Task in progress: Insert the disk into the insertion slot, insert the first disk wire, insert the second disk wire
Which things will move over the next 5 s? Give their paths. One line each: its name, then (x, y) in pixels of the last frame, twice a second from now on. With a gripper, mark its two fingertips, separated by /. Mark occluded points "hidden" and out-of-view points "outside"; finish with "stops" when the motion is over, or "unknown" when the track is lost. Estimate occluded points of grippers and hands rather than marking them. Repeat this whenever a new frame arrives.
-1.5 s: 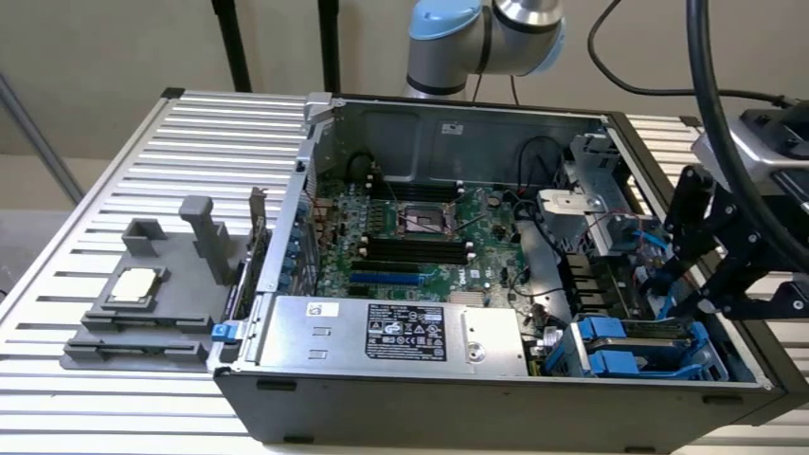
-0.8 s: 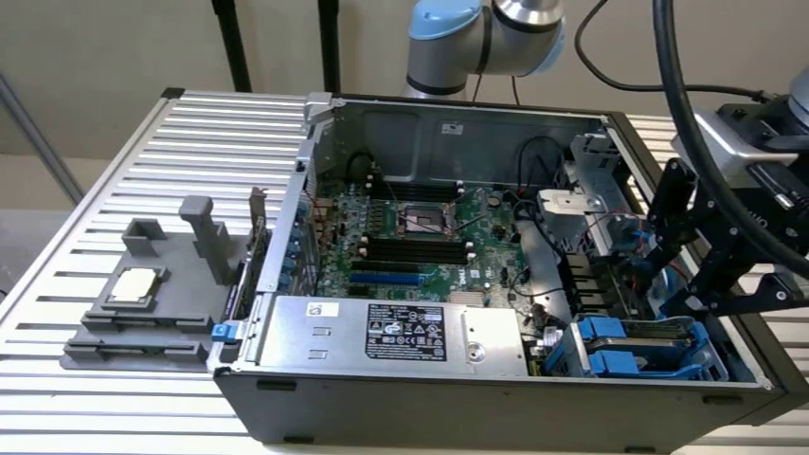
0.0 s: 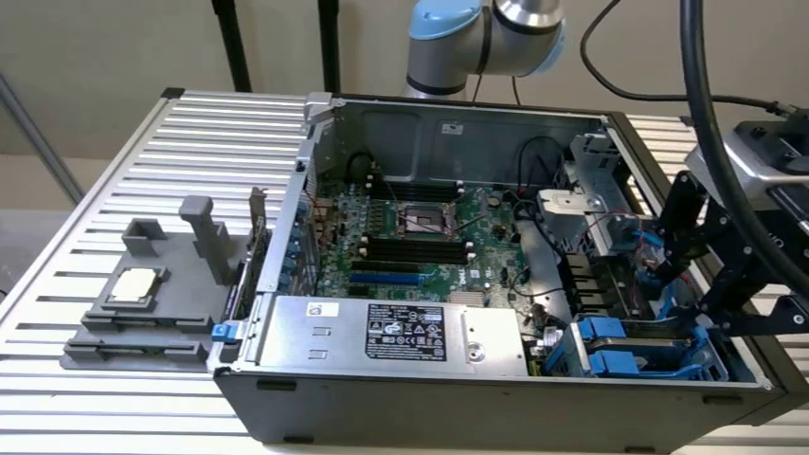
gripper: (663, 283)/(689, 322) (674, 286)/(699, 325) (683, 289)/(708, 329) (687, 293)/(713, 333) (685, 293)/(710, 332) (684, 291)/(708, 330) (689, 295)/(707, 324) (691, 294)/(709, 324) (690, 296)/(707, 323) (690, 300)/(703, 319) (691, 303)/(700, 316)

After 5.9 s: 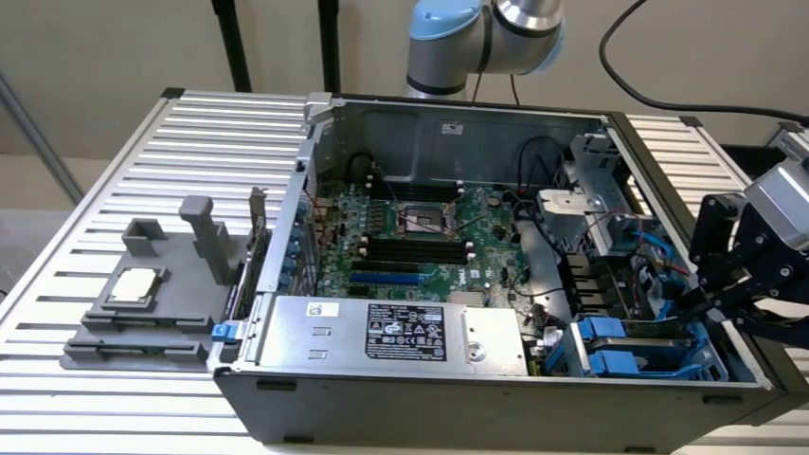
gripper: (693, 307)/(696, 313) (682, 307)/(686, 313) (676, 307)/(680, 313) (683, 306)/(687, 312) (688, 307)/(695, 318) (693, 303)/(708, 325) (704, 303)/(719, 325) (701, 305)/(716, 326) (696, 302)/(710, 323) (694, 302)/(705, 317) (696, 305)/(701, 313)

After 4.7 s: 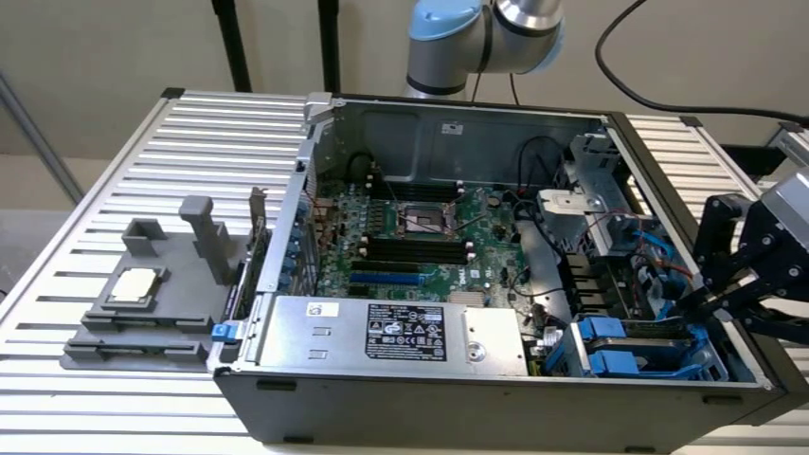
multicoloured disk power cable: (669, 279) (667, 279) (663, 279) (659, 280) (655, 281) (651, 282) (647, 283) (649, 282) (653, 281) (660, 282) (662, 282)
gripper: (696, 304)/(703, 314) (693, 306)/(698, 313) (681, 305)/(686, 312) (671, 304)/(676, 311) (662, 305)/(668, 312) (660, 305)/(665, 312) (656, 304)/(665, 315) (658, 299)/(669, 314) (672, 298)/(683, 314) (690, 301)/(701, 316) (697, 306)/(710, 323)

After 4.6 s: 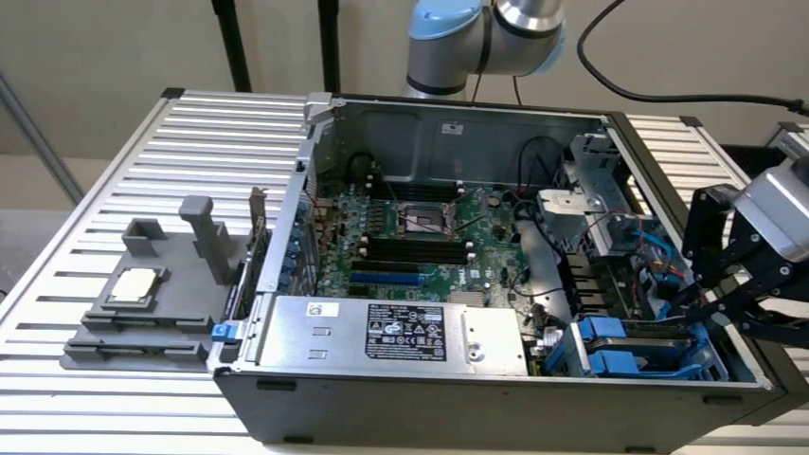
gripper: (693, 302)/(705, 317) (697, 306)/(710, 324) (691, 305)/(710, 330) (689, 307)/(707, 332) (689, 306)/(706, 330) (691, 309)/(701, 323) (693, 312)/(698, 319) (687, 312)/(691, 318) (677, 310)/(682, 317) (672, 310)/(676, 317) (671, 310)/(675, 317)

